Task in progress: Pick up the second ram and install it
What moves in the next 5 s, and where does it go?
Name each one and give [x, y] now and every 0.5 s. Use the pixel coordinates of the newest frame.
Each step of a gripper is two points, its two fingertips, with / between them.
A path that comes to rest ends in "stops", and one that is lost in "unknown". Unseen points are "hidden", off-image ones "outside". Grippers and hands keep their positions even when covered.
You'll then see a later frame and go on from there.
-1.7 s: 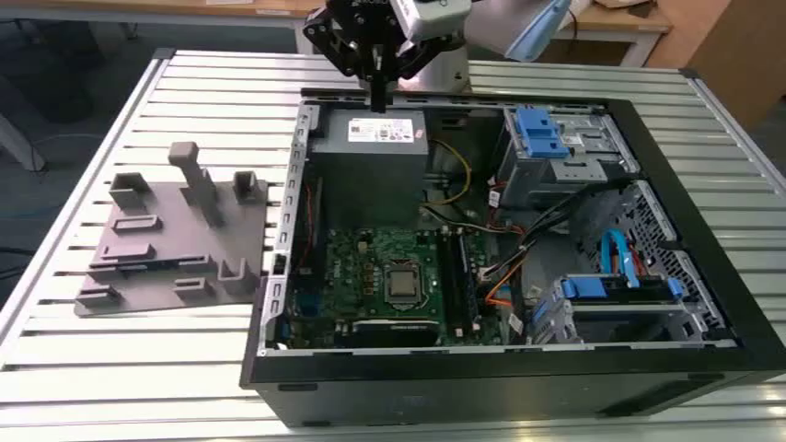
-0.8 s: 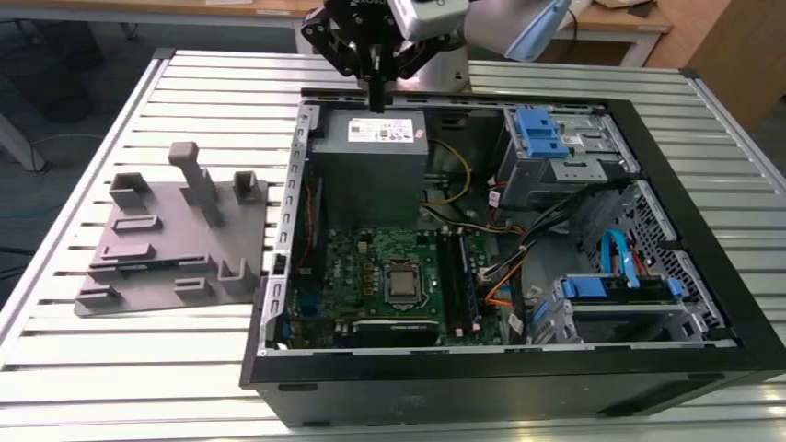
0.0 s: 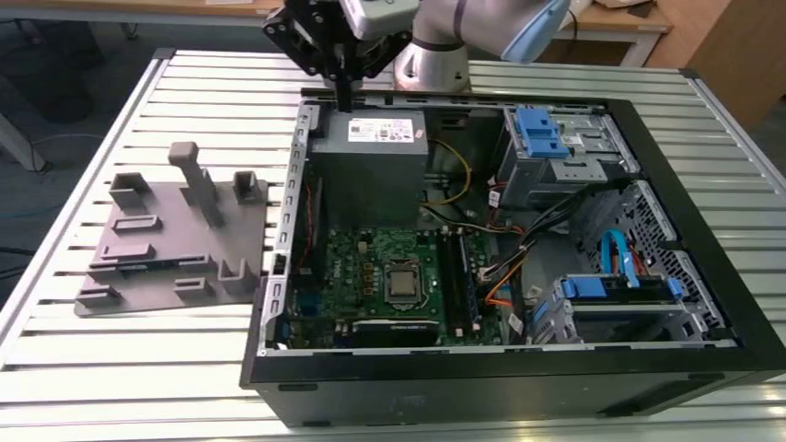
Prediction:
gripper: [345, 110]/[345, 110] [314, 109]/[314, 109] [291, 109]/[291, 109] [274, 110]/[274, 110] [261, 112]/[261, 112] [252, 113]/[252, 113] [242, 115]/[242, 115] [227, 118]/[227, 118] [208, 123]/[208, 123] [194, 126]/[194, 126] [183, 129]/[183, 129]

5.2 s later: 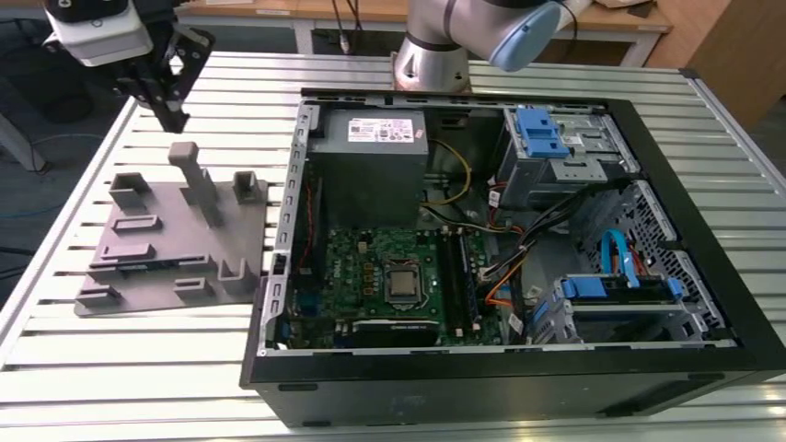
gripper: [179, 130]/[179, 130] [169, 132]/[169, 132] [158, 133]/[158, 133] [147, 134]/[147, 134] [137, 135]/[137, 135] [127, 137]/[127, 137] [115, 139]/[115, 139] [102, 143]/[102, 143] [87, 150]/[87, 150] [79, 159]/[79, 159] [80, 168]/[80, 168]

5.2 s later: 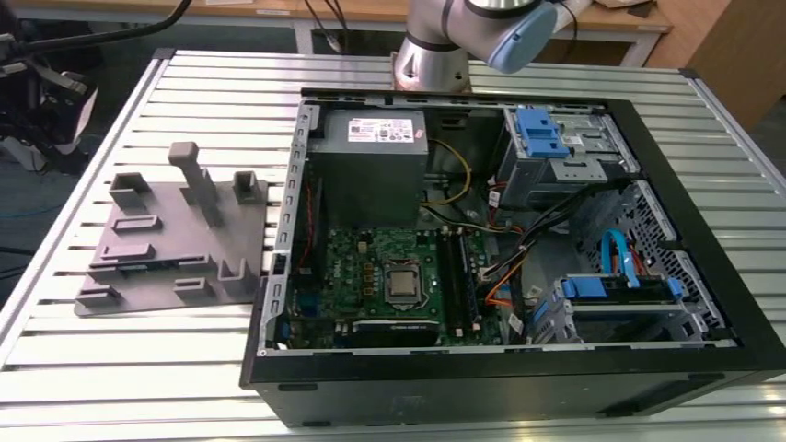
gripper: [81, 171]/[81, 171] [84, 179]/[84, 179] [87, 187]/[87, 187] [92, 193]/[92, 193] [97, 199]/[97, 199] [101, 205]/[101, 205] [105, 210]/[105, 210] [110, 216]/[110, 216] [114, 221]/[114, 221] [118, 225]/[118, 225] [121, 230]/[121, 230]

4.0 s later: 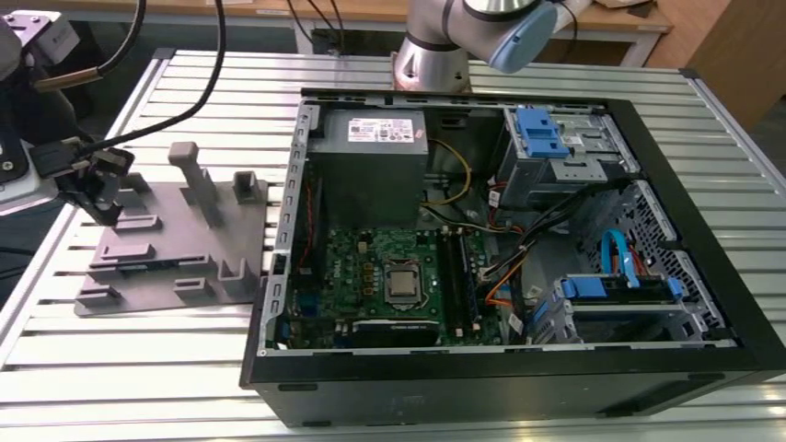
gripper: [114, 221]/[114, 221] [118, 225]/[118, 225] [121, 230]/[121, 230] [124, 233]/[124, 233] [128, 238]/[128, 238] [131, 242]/[131, 242] [134, 246]/[134, 246] [137, 250]/[137, 250] [140, 253]/[140, 253] [143, 256]/[143, 256] [145, 259]/[145, 259]

